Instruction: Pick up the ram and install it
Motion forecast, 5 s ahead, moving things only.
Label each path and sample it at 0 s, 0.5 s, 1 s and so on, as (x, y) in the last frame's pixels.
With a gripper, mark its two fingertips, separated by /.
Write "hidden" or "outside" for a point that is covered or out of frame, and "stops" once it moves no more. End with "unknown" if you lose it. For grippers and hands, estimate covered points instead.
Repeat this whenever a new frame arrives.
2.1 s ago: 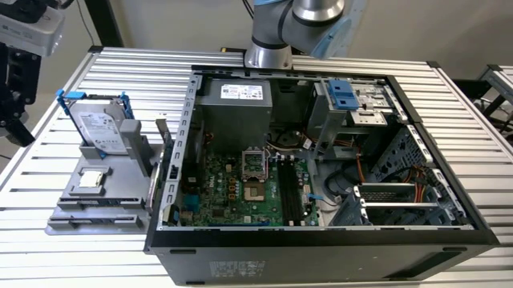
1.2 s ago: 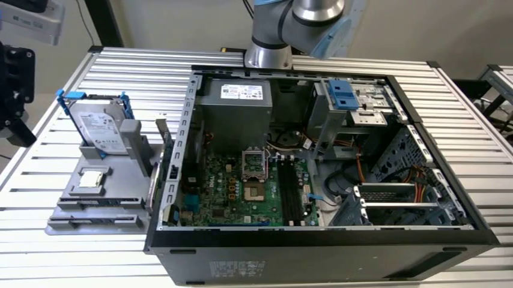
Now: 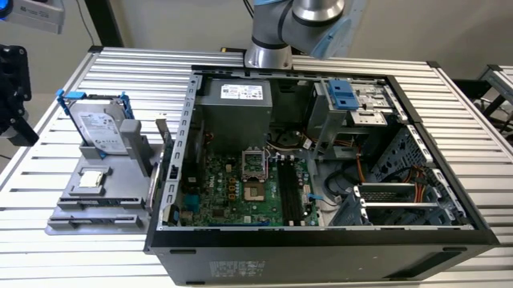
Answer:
gripper: (30, 142)/(30, 142) (31, 142)/(31, 142) (31, 141)/(31, 141) (31, 141)/(31, 141) (31, 141)/(31, 141) (31, 141)/(31, 141) (31, 141)/(31, 141) (32, 133)/(26, 147) (36, 109)/(11, 164) stops

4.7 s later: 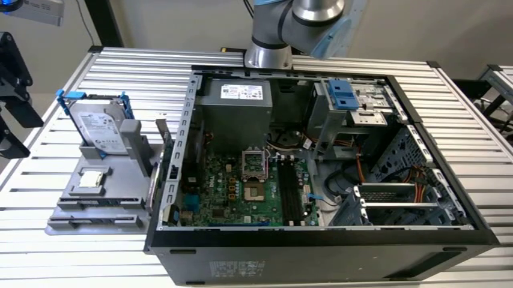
gripper: (36, 109)/(11, 164) (36, 109)/(11, 164) (39, 111)/(12, 166) (42, 113)/(15, 168) (44, 115)/(17, 170) (45, 117)/(19, 172) (47, 119)/(21, 174) (48, 121)/(23, 175) (50, 122)/(24, 177) stops

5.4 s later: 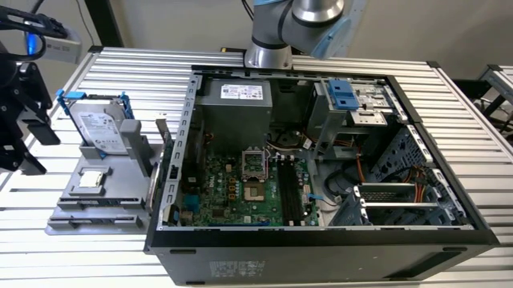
gripper: (54, 127)/(28, 181) (56, 130)/(31, 183) (58, 132)/(33, 186) (60, 135)/(35, 188) (61, 137)/(38, 190) (63, 139)/(39, 192) (64, 141)/(41, 193) (65, 142)/(42, 195) (66, 144)/(44, 196) stops

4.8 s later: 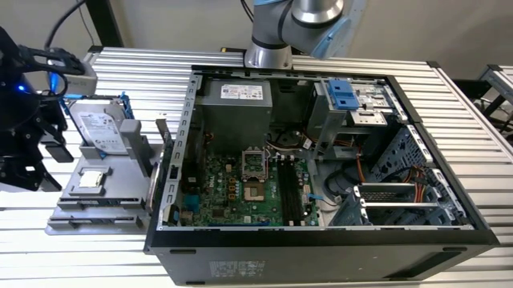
gripper: (68, 146)/(46, 198) (69, 147)/(47, 199) (70, 149)/(49, 201) (72, 151)/(51, 203) (73, 154)/(53, 205) (75, 156)/(55, 207) (76, 158)/(57, 208) (78, 159)/(58, 210) (79, 161)/(60, 211) (81, 163)/(62, 213) (82, 166)/(63, 215)

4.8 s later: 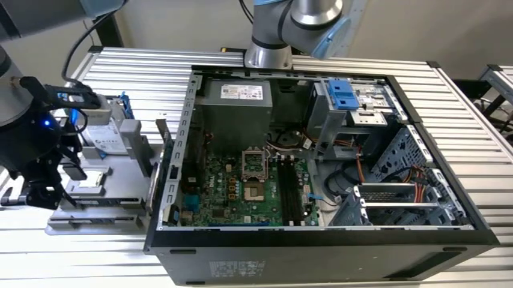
gripper: (82, 165)/(63, 215) (83, 167)/(64, 217) (84, 170)/(65, 220) (85, 173)/(67, 222) (86, 176)/(68, 225) (87, 179)/(69, 228) (88, 181)/(70, 230) (89, 182)/(71, 231) (90, 184)/(72, 233) (91, 186)/(73, 234) (92, 188)/(75, 236)

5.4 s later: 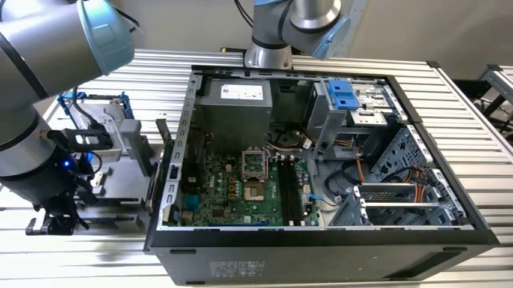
gripper: (93, 189)/(76, 237) (93, 191)/(76, 239) (94, 192)/(77, 240) (94, 192)/(78, 240) (95, 192)/(78, 240) (95, 192)/(78, 240) (94, 192)/(77, 240) (94, 192)/(77, 240) (94, 192)/(77, 240) (94, 192)/(77, 240) (89, 218)/(89, 218)

